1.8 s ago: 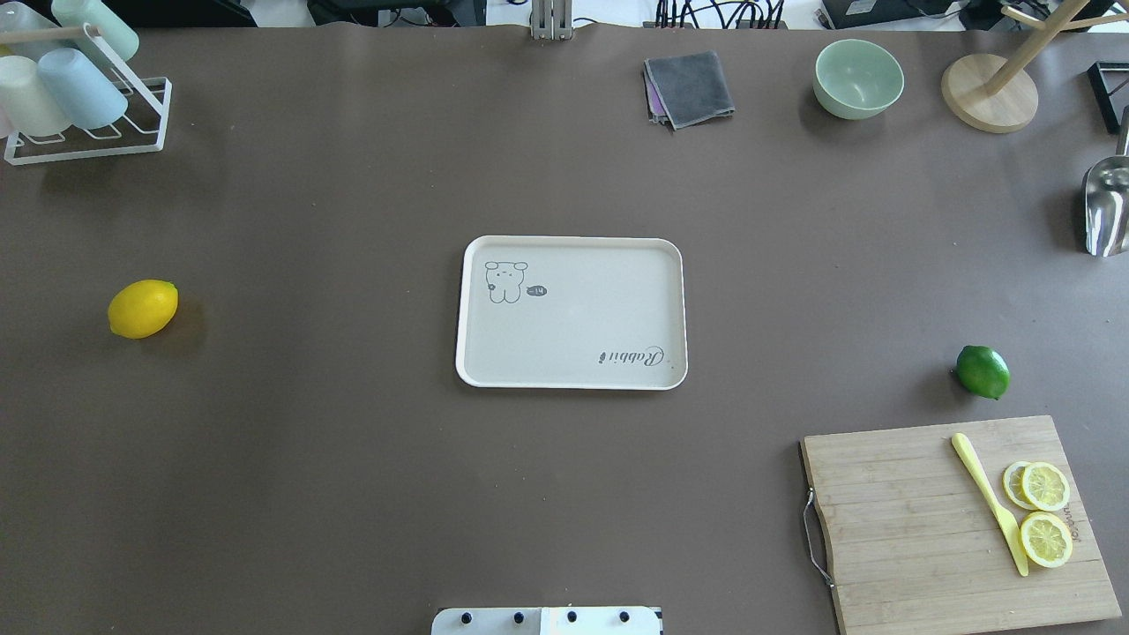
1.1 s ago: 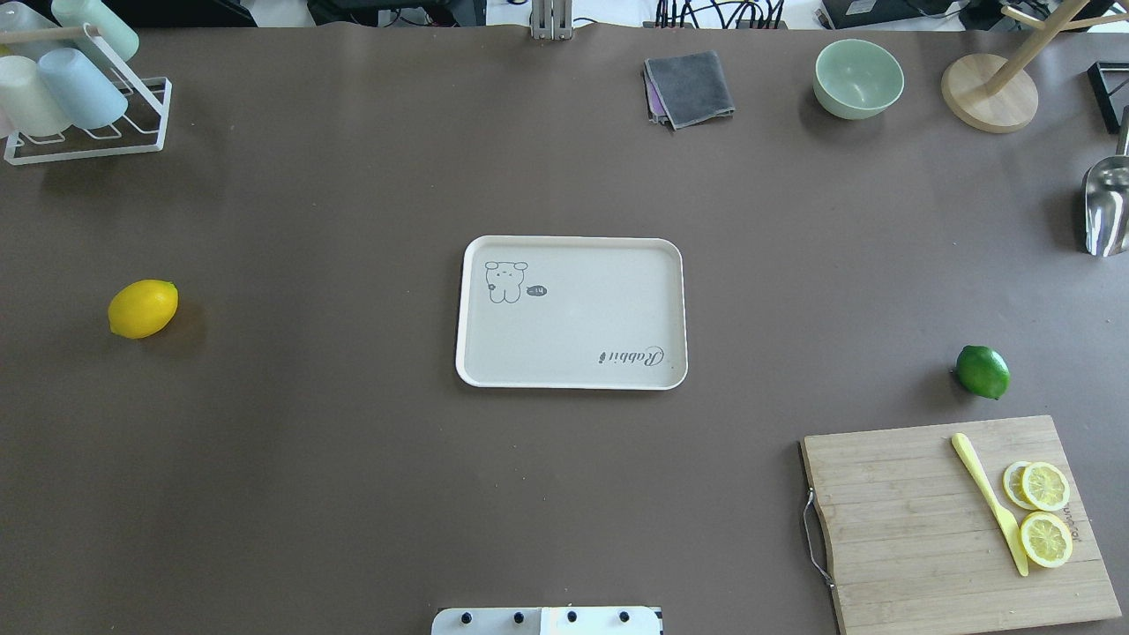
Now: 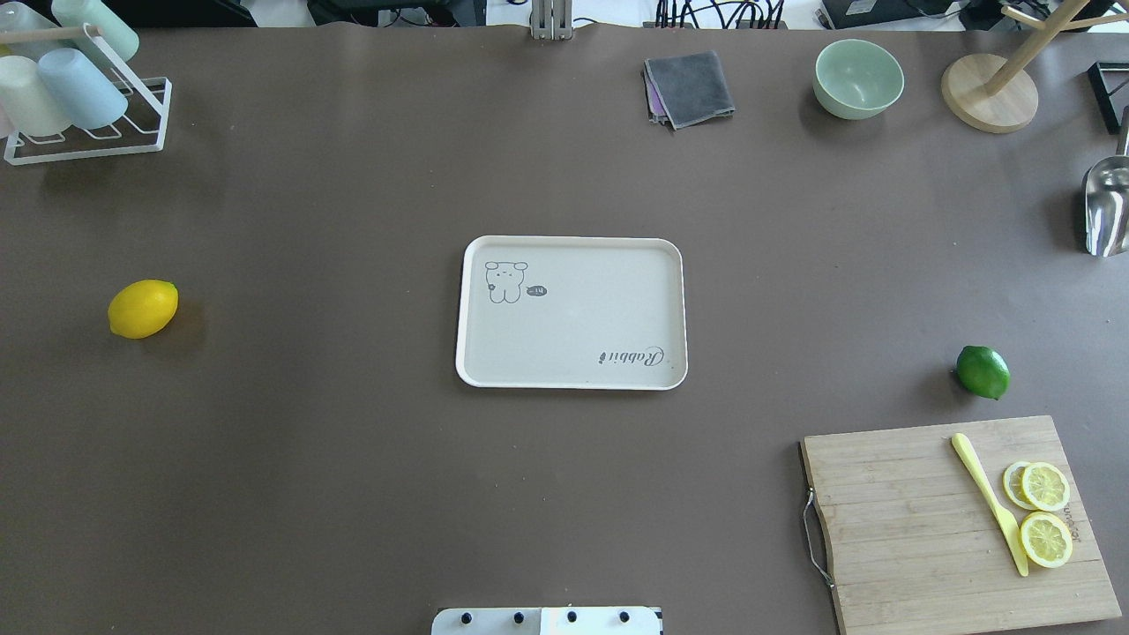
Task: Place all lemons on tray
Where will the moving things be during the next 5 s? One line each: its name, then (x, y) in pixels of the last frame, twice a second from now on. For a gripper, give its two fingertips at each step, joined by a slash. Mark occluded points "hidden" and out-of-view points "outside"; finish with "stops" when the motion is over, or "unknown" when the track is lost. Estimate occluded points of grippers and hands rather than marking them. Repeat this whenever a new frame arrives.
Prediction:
green lime: (983, 372) (983, 372) (983, 372) (983, 372) (983, 372) (982, 372) (980, 372) (978, 372) (970, 352) (928, 306) (889, 292)
robot's left gripper: outside outside outside outside outside outside outside outside/(18, 205) (20, 198)/(79, 219) (89, 234)/(133, 272) (128, 269)/(164, 310)
robot's right gripper: outside outside outside (1044, 299)/(1098, 282) (971, 335)/(1025, 317) (951, 360)/(1004, 342) (951, 377)/(1003, 359) (954, 381)/(986, 369) (944, 360)/(974, 351) (904, 311)/(936, 308) (856, 285)/(889, 286)

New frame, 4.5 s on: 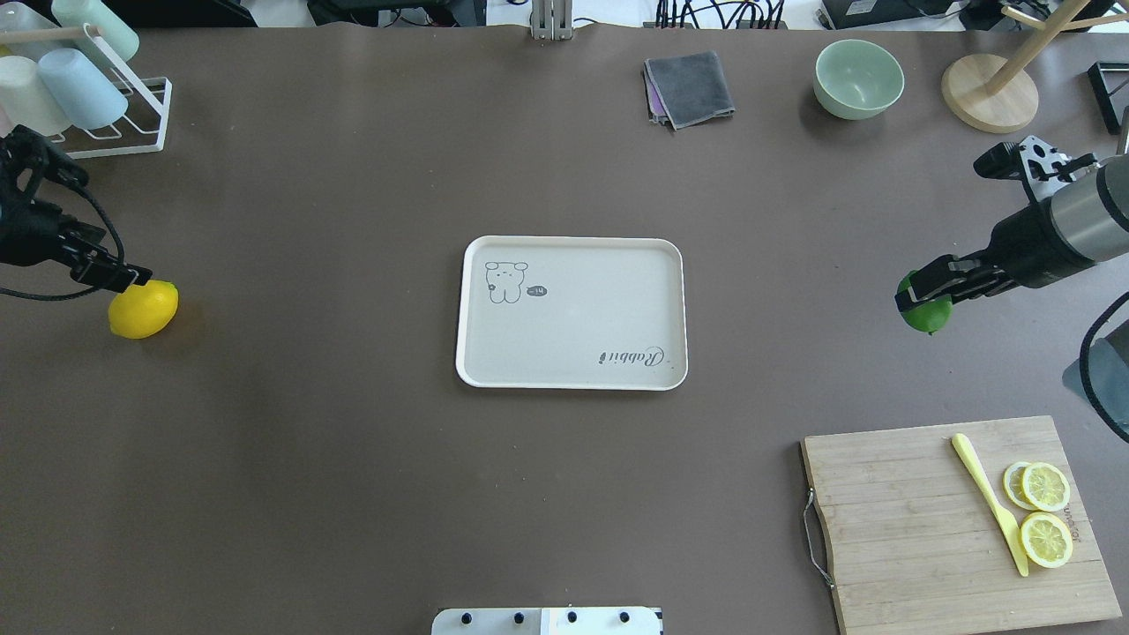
yellow lemon: (143, 309) (147, 313) (151, 317) (224, 314) (360, 304) (490, 295) (513, 297) (520, 300) (519, 300) (524, 299) (529, 299)
green lime: (924, 302) (886, 291) (847, 280) (800, 276) (746, 276) (691, 278) (650, 293) (633, 299) (626, 300) (630, 296) (634, 292)
robot's left gripper: (93, 237)/(137, 276) (129, 270)/(165, 312) (131, 285)/(162, 322) (192, 290)/(218, 310) (326, 242)/(360, 252) (474, 278)/(517, 285) (505, 281)/(548, 287) (507, 287)/(551, 294) (505, 286)/(549, 294) (486, 261)/(548, 272) (405, 186)/(464, 202)
robot's right gripper: (899, 308)/(931, 306) (854, 284)/(887, 284) (818, 276)/(853, 278) (774, 274)/(810, 278) (716, 272)/(754, 276) (666, 276)/(704, 280) (619, 290)/(657, 294) (613, 300)/(649, 304) (591, 298)/(641, 304) (589, 250)/(651, 262) (698, 191)/(762, 200)

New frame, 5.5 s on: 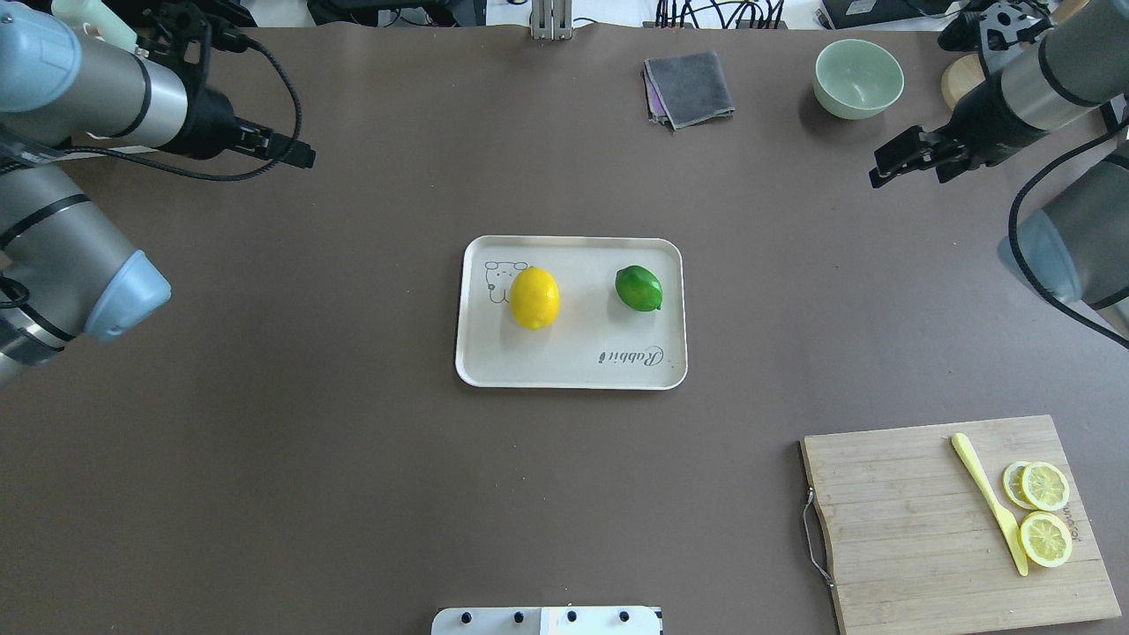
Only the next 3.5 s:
robot's left gripper: (237, 135)/(297, 155) (61, 116)/(127, 136) outside outside outside stops
robot's right gripper: (873, 182)/(935, 176) (981, 157)/(1043, 146) (1100, 172)/outside outside outside outside outside outside

